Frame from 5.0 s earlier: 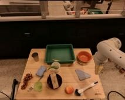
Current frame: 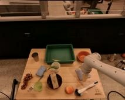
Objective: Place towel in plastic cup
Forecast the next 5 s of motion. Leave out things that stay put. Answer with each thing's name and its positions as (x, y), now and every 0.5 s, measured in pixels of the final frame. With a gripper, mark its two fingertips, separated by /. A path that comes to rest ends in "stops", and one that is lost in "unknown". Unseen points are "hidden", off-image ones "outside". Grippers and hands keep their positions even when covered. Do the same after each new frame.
blue-gray folded towel: (82, 75) (82, 74) (82, 73) (82, 72) stops
robot's right gripper: (83, 79)/(79, 67) (84, 79)/(79, 67) (84, 79)/(79, 68) (83, 77)/(80, 70) (82, 73)/(82, 72) (81, 72)/(80, 70) (84, 76)/(80, 66) (84, 78)/(79, 65) (83, 78)/(79, 65) (83, 76)/(79, 65) (83, 75)/(79, 64)

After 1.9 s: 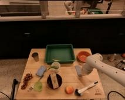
blue-gray folded towel: (82, 71) (82, 71) (82, 71) (82, 71) (82, 71) (82, 71) (82, 71) (83, 72) (82, 72) (79, 72) (76, 71)
robot's right gripper: (82, 74)/(81, 72) (81, 72)/(81, 70) (83, 76)/(80, 67) (84, 78)/(79, 65) (83, 78)/(79, 65) (83, 77)/(79, 65) (83, 76)/(79, 64) (82, 73)/(80, 68) (81, 70)/(81, 70) (82, 72)/(82, 71) (80, 71)/(80, 70)

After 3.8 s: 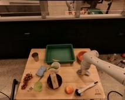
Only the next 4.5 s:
blue-gray folded towel: (83, 73) (80, 72) (77, 71) (74, 71) (71, 70) (68, 70) (65, 69) (62, 69) (59, 68) (57, 68)
robot's right gripper: (81, 71)/(81, 69) (82, 71)/(81, 71) (82, 72)/(82, 71) (79, 70)/(78, 69) (75, 68)/(75, 68) (71, 68)/(71, 67) (68, 67)/(67, 66) (65, 67)/(64, 67) (61, 68)/(61, 67) (58, 68)/(57, 68)

